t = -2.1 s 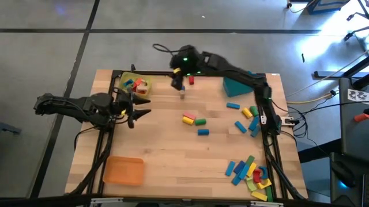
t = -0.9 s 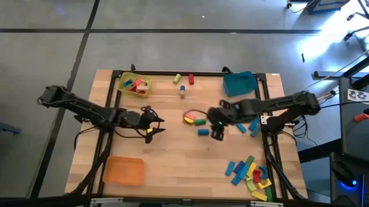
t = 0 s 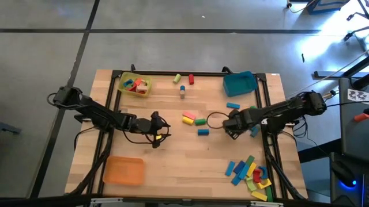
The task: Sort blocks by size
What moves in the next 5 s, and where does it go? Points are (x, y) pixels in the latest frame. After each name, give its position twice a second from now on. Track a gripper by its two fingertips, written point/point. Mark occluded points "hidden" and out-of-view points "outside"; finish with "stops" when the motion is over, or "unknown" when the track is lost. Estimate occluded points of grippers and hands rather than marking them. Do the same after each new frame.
robot's right gripper: (238, 128)/(243, 123) (238, 130)/(243, 125) (238, 130)/(241, 127) (236, 127)/(239, 125) (230, 112)/(233, 109) (231, 86)/(235, 84) (230, 85)/(233, 84) (228, 88)/(232, 86) (228, 84)/(234, 82) (231, 96)/(237, 91) (232, 107)/(236, 101)

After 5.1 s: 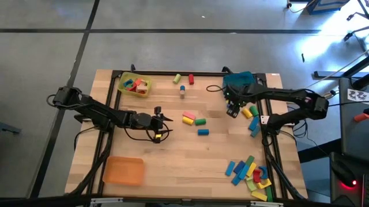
robot's right gripper: (232, 108)/(236, 102) (231, 108)/(235, 102) (232, 108)/(235, 104) (232, 109)/(235, 106) (232, 104)/(232, 104) (232, 109)/(236, 105) (231, 109)/(234, 106) (230, 110)/(233, 107) (228, 102)/(231, 100) (230, 83)/(234, 81) (231, 84)/(235, 83)

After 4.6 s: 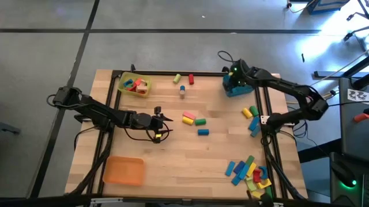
yellow cylinder block: (247, 113) (247, 113) (247, 113) (247, 113) (247, 113) (247, 113) hidden hidden hidden (204, 122) (196, 126)
robot's right gripper: (231, 82)/(234, 80) (231, 85)/(234, 83) (230, 86)/(237, 83) (237, 97)/(244, 92) (241, 109)/(248, 105) (242, 115)/(248, 111) (243, 117)/(249, 113) (241, 118)/(245, 116) (232, 117)/(235, 114) (208, 124)/(210, 119) (194, 130)/(195, 125)

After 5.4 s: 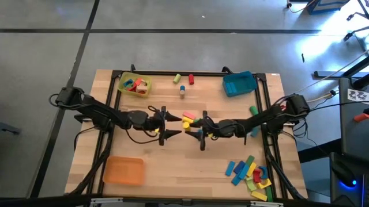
yellow cylinder block: (187, 127) (178, 130) (173, 131) (159, 135) (144, 151) (132, 165) hidden hidden (131, 169) stops
robot's left gripper: (182, 121)/(182, 131) (185, 125)/(184, 134) (184, 127)/(184, 132) (168, 133)/(167, 138) (148, 149)/(147, 154) (130, 166)/(130, 171) (130, 166)/(130, 172) (132, 163)/(132, 172) (148, 148)/(147, 157) (159, 140)/(158, 149) (160, 140)/(160, 148)
robot's right gripper: (185, 131)/(186, 126) (177, 134)/(177, 129) (177, 135)/(177, 128) (184, 156)/(183, 144) (186, 155)/(185, 144) (186, 155)/(186, 144) (186, 152)/(186, 141) (186, 152)/(187, 141) (197, 147)/(198, 136) (204, 137)/(206, 128) (203, 136)/(204, 128)

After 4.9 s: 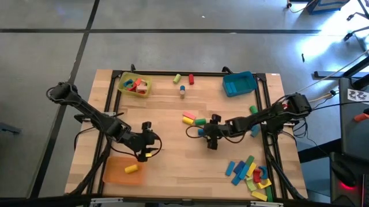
short blue cylinder block: (203, 132) (202, 132) (197, 137) (189, 139) (187, 139) (186, 139) (185, 139) (181, 141) (161, 149) (138, 160) hidden
robot's left gripper: (160, 139)/(159, 148) (161, 140)/(160, 149) (165, 137)/(165, 145) (168, 130)/(169, 141) (176, 133)/(176, 144) (184, 135)/(183, 146) (185, 136)/(185, 143) (185, 137)/(184, 142) (164, 144)/(163, 149) (137, 155)/(136, 160) (132, 171)/(131, 176)
robot's right gripper: (203, 136)/(205, 128) (203, 135)/(204, 130) (197, 140)/(198, 135) (189, 143)/(189, 138) (185, 142)/(186, 137) (184, 142)/(185, 137) (184, 143)/(185, 137) (184, 145)/(185, 137) (189, 159)/(188, 149) (189, 157)/(188, 147) (189, 156)/(189, 146)

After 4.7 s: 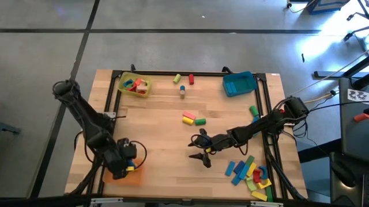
short blue cylinder block: (131, 164) hidden hidden (135, 171) stops
robot's left gripper: (132, 162)/(131, 166) (132, 171)/(131, 176) (135, 168)/(134, 175) (133, 161)/(132, 170) (162, 136)/(161, 145) (177, 124)/(176, 133) (181, 123)/(180, 131) (185, 123)/(183, 130) (189, 116)/(188, 124) (187, 121)/(186, 126) (185, 124)/(184, 128)

